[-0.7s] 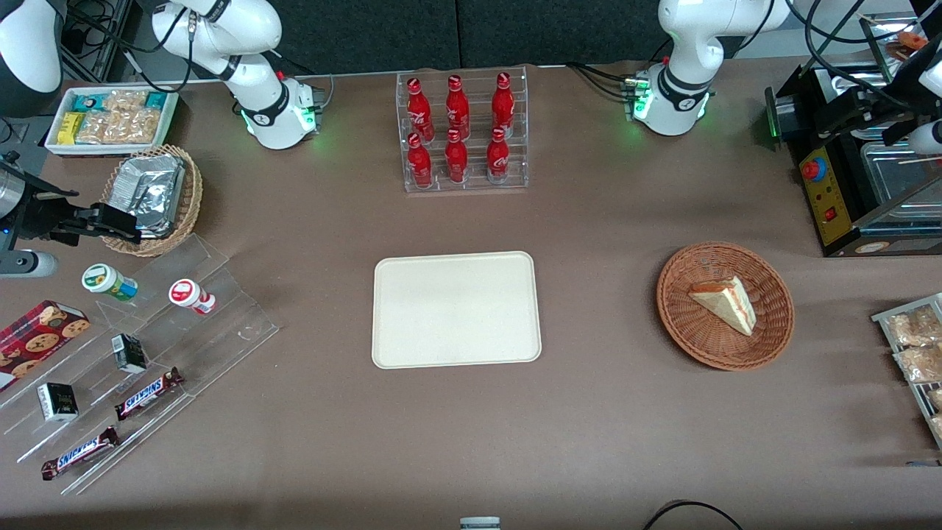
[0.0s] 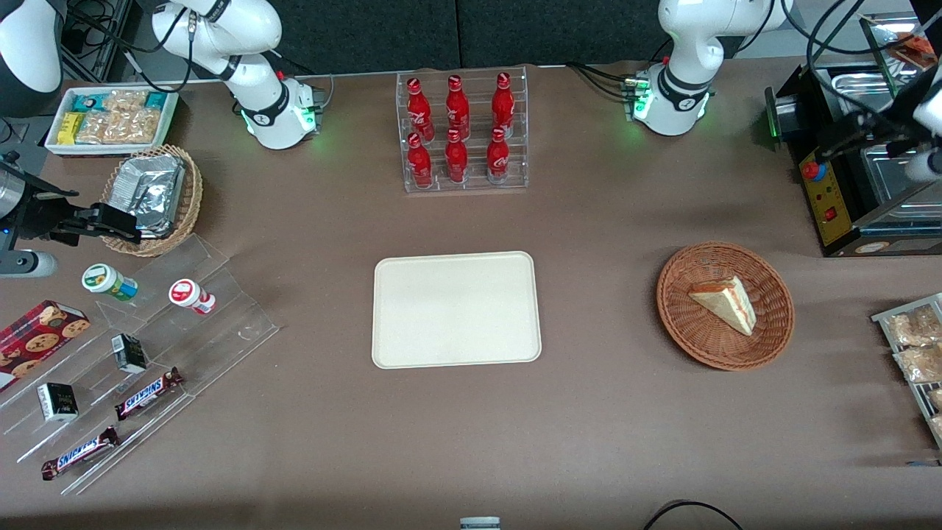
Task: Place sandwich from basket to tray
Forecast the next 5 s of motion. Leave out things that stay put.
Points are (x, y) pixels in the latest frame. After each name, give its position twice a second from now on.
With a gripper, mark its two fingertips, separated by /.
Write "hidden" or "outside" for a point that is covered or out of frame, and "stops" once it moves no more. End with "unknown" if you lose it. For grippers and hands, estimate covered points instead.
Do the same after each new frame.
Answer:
triangular sandwich: (727, 303) (727, 303) (727, 303) (727, 303) (728, 304) (729, 305) (731, 307) (734, 301) (692, 286) (613, 291) (534, 302)
gripper: (820, 160)/(886, 153) (810, 226)/(867, 205) (783, 284)/(818, 250) (746, 304)/(765, 269) (729, 302)/(745, 269) (720, 304)/(736, 273) (723, 302)/(730, 286) (733, 289)/(739, 279) (697, 272)/(706, 263) (601, 267)/(607, 263) (521, 274)/(528, 271)

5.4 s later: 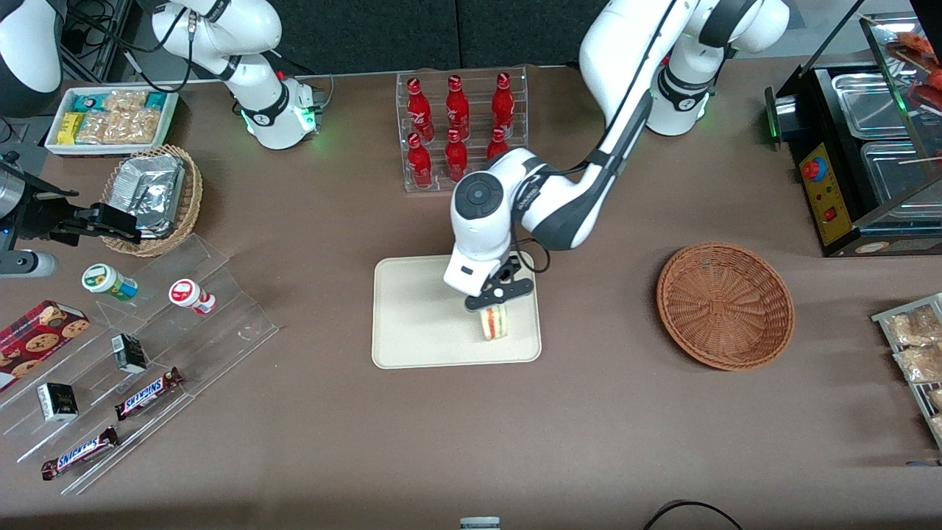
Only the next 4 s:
triangular sandwich: (495, 315) (479, 309) stops
gripper: (487, 290)/(493, 288) (476, 287)/(482, 286) (469, 293)/(480, 291) (458, 286)/(497, 276) (515, 265)/(563, 246) (640, 239)/(695, 214) (783, 194)/(846, 175) (835, 169)/(898, 155) unknown

